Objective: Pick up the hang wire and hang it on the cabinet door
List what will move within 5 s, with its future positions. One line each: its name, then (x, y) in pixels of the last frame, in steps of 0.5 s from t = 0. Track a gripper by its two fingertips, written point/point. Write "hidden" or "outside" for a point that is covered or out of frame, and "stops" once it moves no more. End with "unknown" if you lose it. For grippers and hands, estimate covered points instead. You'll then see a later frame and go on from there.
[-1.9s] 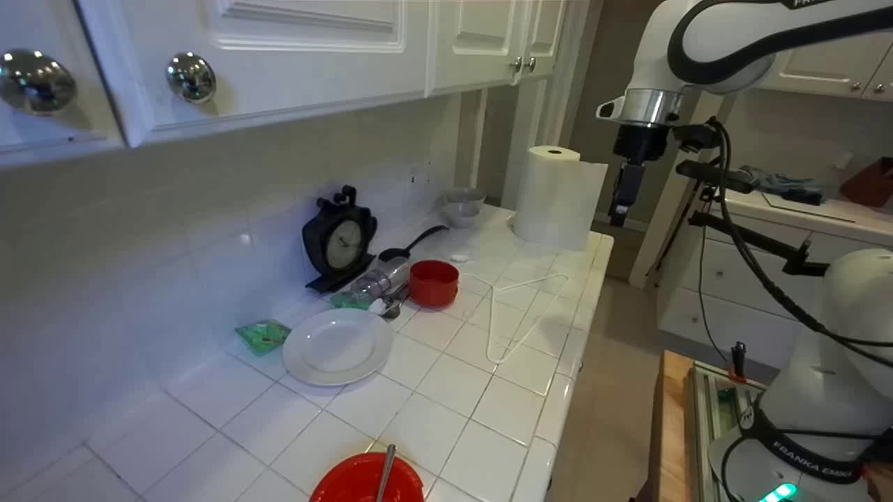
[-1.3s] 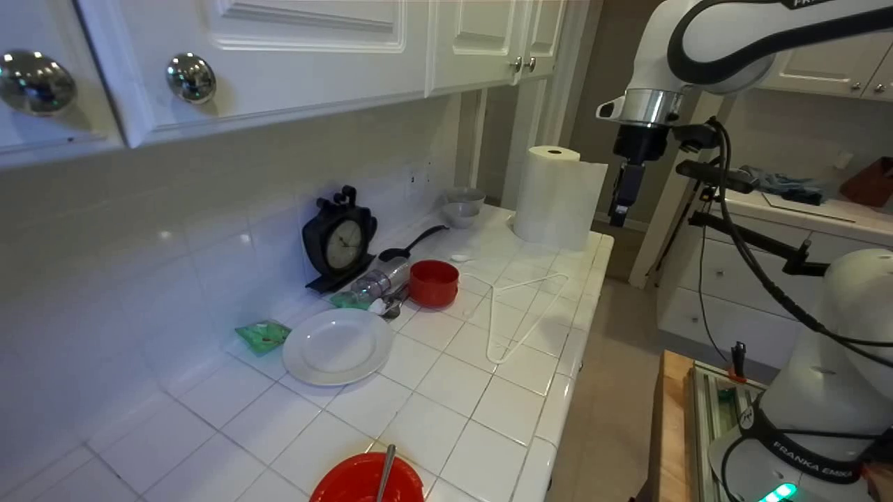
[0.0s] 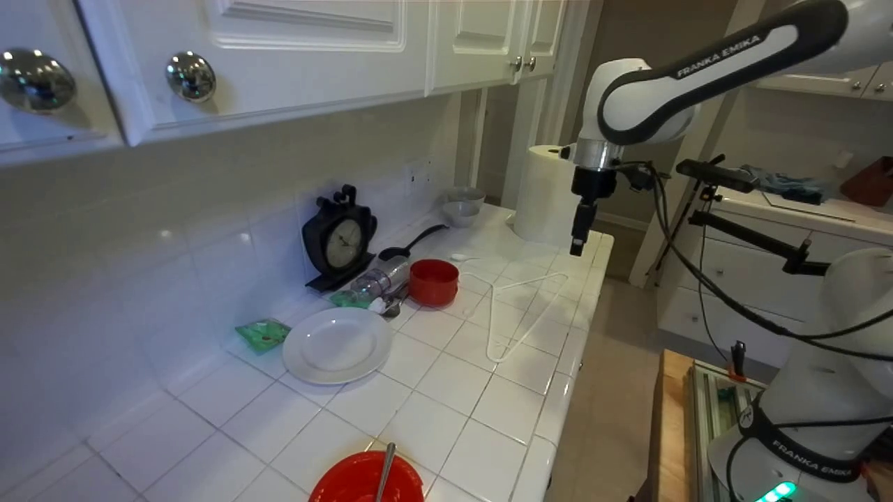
gripper: (582, 242)/(577, 255) (543, 252)/(530, 265) (520, 258)/(500, 268) (514, 266)/(492, 275) (513, 269)/(491, 278) (504, 274)/(482, 283) (497, 278)/(476, 285) (496, 280)/(478, 285) (497, 282)/(480, 286) (500, 285)/(485, 288) (499, 285)/(496, 286)

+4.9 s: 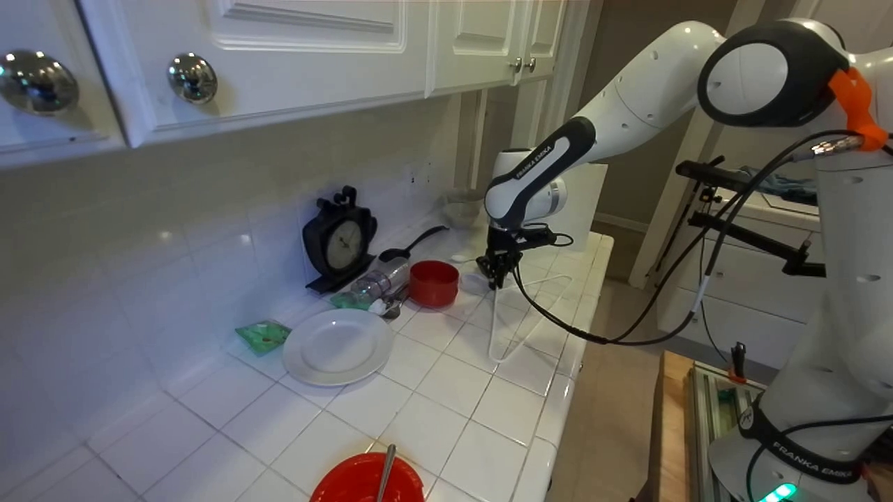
white wire clothes hanger: (519, 304) (524, 300) (533, 296) (544, 276) (551, 240) (556, 201) (564, 166) (570, 142) (571, 138) stops
gripper: (499, 285)/(493, 287) (499, 284)/(496, 285) (514, 267)/(511, 267) (531, 248)/(528, 248) (538, 204)/(535, 203) (545, 167)/(542, 166) (558, 135)/(555, 134) (569, 112)/(567, 110) stops

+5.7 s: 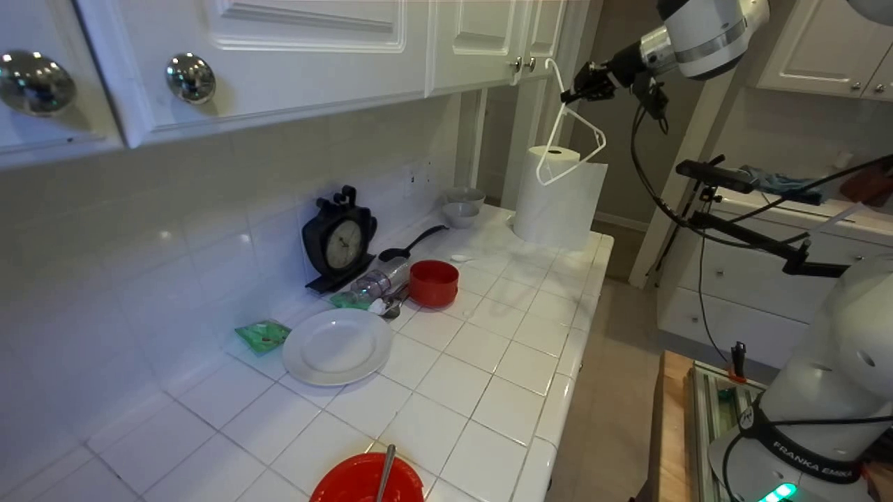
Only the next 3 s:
white wire clothes hanger: (567, 128) (556, 119) (544, 121) (543, 125) (535, 128) (527, 131) (520, 134)
gripper: (565, 101)/(563, 100) (553, 92)/(551, 91) (541, 96)/(539, 94) (540, 101)/(538, 100) (538, 104)/(536, 102) (547, 101)/(536, 94) (578, 126)/(559, 113)

